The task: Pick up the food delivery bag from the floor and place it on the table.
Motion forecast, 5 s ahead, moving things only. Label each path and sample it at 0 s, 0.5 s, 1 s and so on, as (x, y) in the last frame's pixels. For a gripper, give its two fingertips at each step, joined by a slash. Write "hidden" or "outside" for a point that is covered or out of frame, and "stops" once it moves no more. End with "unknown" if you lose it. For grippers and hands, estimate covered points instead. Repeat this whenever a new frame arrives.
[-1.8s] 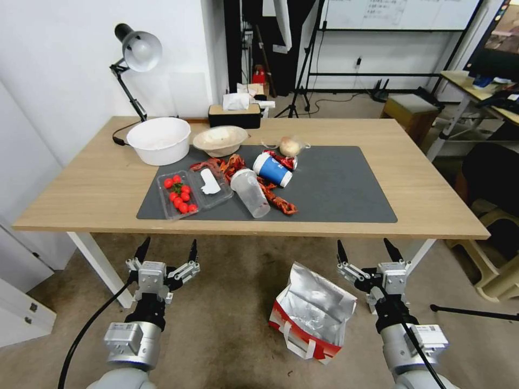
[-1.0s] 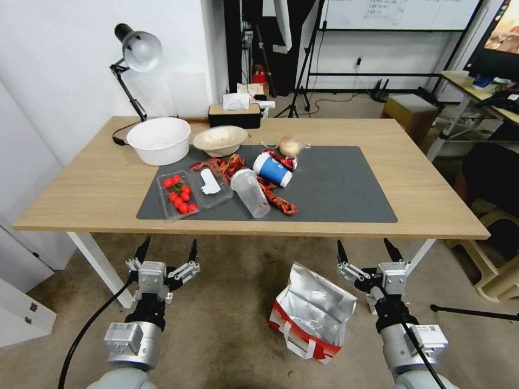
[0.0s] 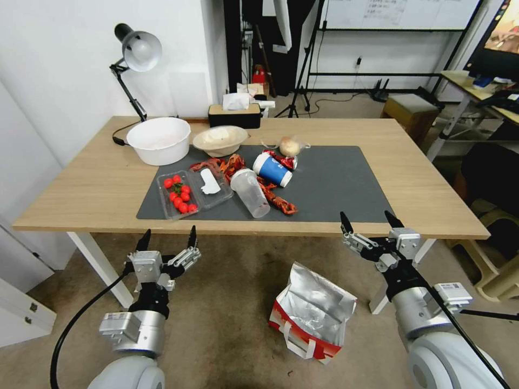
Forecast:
red and white insulated delivery bag: (313, 314) (314, 312) (314, 311) (315, 310) (316, 308) (317, 306) (318, 303) (319, 301) (320, 299) (321, 297) (322, 295)

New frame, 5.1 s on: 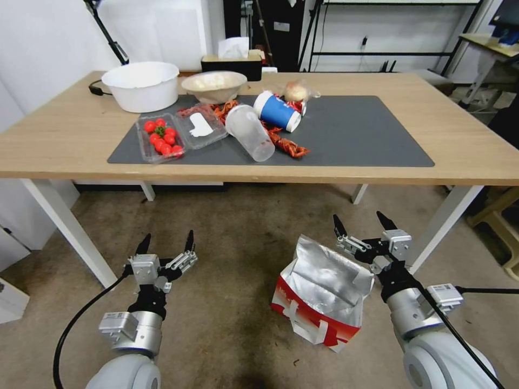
red and white insulated delivery bag: (322, 295) (322, 292) (323, 290) (324, 287) (325, 284) (326, 282) (327, 280) (328, 277) stops
robot's right gripper: (378, 213)/(336, 216) (377, 213)/(336, 216) (377, 213)/(336, 216) (377, 213)/(335, 216) (376, 214)/(335, 217) (376, 214)/(334, 217) (375, 214)/(334, 217) (375, 214)/(334, 218) (374, 214)/(333, 218) (372, 214)/(331, 219) (361, 209)/(328, 222)

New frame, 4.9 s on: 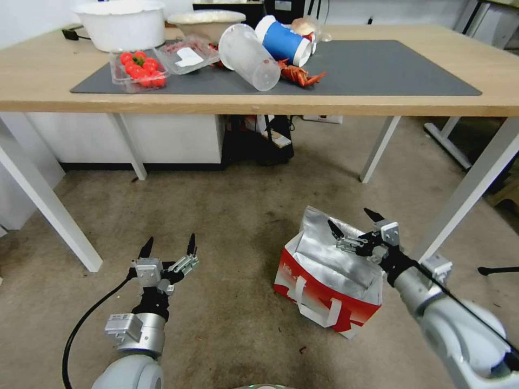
red and white insulated delivery bag: (330, 274) (330, 274) (330, 274) (330, 274) (330, 275) (329, 278) (327, 283) (325, 288) (324, 303) (322, 312) (322, 314)
robot's right gripper: (365, 210)/(330, 221) (347, 199)/(321, 214) (349, 211)/(328, 226) (340, 207)/(320, 223) (327, 216)/(314, 228) (323, 224)/(320, 227) (325, 223)/(325, 223) (319, 227)/(319, 227) (307, 231)/(307, 231) (300, 236)/(300, 237) (298, 243)/(298, 243)

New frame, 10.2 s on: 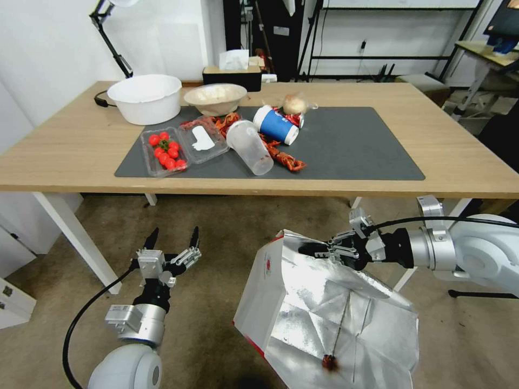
red and white insulated delivery bag: (327, 321) (327, 321) (328, 322) (327, 322) (327, 322) (327, 322) (326, 321) (325, 319) (323, 318) (320, 313) (318, 281)
robot's right gripper: (301, 252)/(301, 252) (301, 251)/(301, 252) (301, 253)/(301, 253) (301, 253)/(301, 253) (301, 253)/(301, 253) (301, 253)/(301, 253) (301, 253)/(301, 253) (300, 250)/(300, 250) (301, 249)/(301, 249) (301, 247)/(301, 247) (299, 238)/(299, 238)

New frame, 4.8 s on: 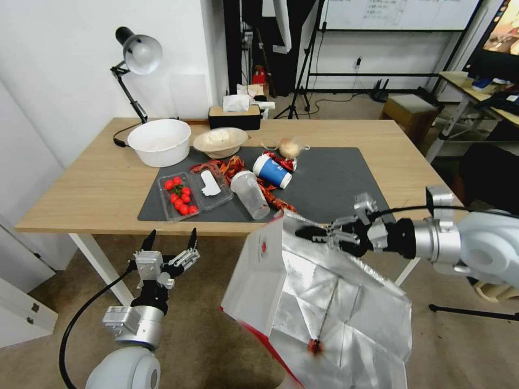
red and white insulated delivery bag: (317, 308) (320, 240) (322, 172) (358, 109) (383, 113) (380, 130) (380, 137) (383, 142) (380, 142) (377, 140) (374, 142)
robot's right gripper: (299, 244)/(299, 244) (297, 203)/(297, 204) (330, 86)/(330, 86) outside (436, 20)/(436, 20) (425, 51)/(425, 50) (421, 85)/(421, 85) (419, 99)/(419, 99) (416, 104)/(416, 104) (413, 109)/(413, 109) (421, 108)/(412, 104)

